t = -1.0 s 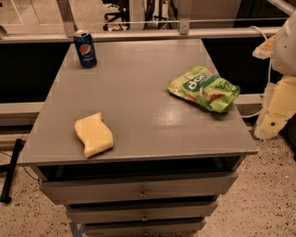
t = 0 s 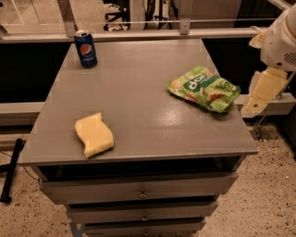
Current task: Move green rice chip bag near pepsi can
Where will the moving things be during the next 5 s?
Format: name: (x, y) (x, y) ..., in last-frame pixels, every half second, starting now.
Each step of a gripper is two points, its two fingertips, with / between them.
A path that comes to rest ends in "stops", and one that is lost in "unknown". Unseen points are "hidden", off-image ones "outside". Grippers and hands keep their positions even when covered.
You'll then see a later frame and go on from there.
green rice chip bag: (204, 89) (204, 89) (204, 89) (204, 88) (202, 86) (201, 78) (201, 70) (198, 63) (192, 59) (174, 43) (159, 38)
robot gripper: (246, 115)/(251, 44) (234, 105)/(249, 44) (218, 106)/(242, 53) (213, 106)/(233, 67) (210, 102)/(221, 82) (210, 92)/(218, 76) (211, 81)/(216, 69) (209, 73)/(212, 64) (203, 69)/(206, 60) (184, 52)/(187, 44) (166, 45)/(169, 37)

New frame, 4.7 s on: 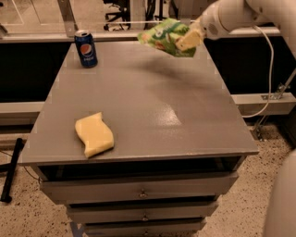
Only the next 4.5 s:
green rice chip bag: (168, 38) (154, 37) (139, 37) (130, 40) (122, 42) (116, 45) (114, 47) (115, 48) (116, 51) (116, 51)
robot gripper: (178, 46)/(181, 38) (160, 44)/(163, 37) (142, 42)/(145, 36) (131, 44)/(134, 38) (122, 45)/(125, 39) (115, 48)/(118, 42) (113, 50)/(116, 42) (111, 51)/(118, 40) (106, 56)/(122, 36) (110, 53)/(131, 31)

